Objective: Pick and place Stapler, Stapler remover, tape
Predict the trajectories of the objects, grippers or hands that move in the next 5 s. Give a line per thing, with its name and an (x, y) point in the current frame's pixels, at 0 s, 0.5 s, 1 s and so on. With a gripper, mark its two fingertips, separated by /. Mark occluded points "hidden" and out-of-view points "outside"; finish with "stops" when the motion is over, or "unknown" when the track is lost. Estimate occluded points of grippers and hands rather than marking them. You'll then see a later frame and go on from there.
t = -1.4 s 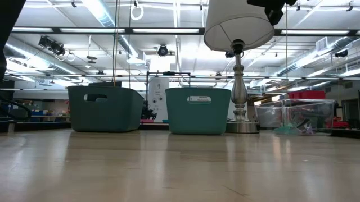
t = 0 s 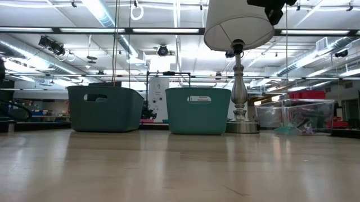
robot's left gripper: outside outside outside outside (83, 2)/(83, 2) (80, 8)/(80, 8) (84, 28)/(84, 28) (79, 37)/(79, 37) (84, 43)/(82, 42) (84, 43)/(82, 42) (84, 37)/(83, 36)

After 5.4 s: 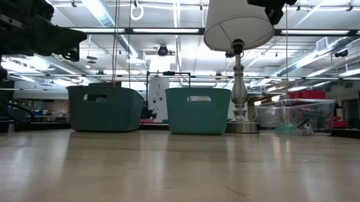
robot's right gripper: (248, 1)/(248, 2) outside (271, 4)/(270, 5) (280, 36)/(279, 36) (283, 58)/(282, 59) (286, 52)/(285, 53) (287, 49)/(286, 49) stops

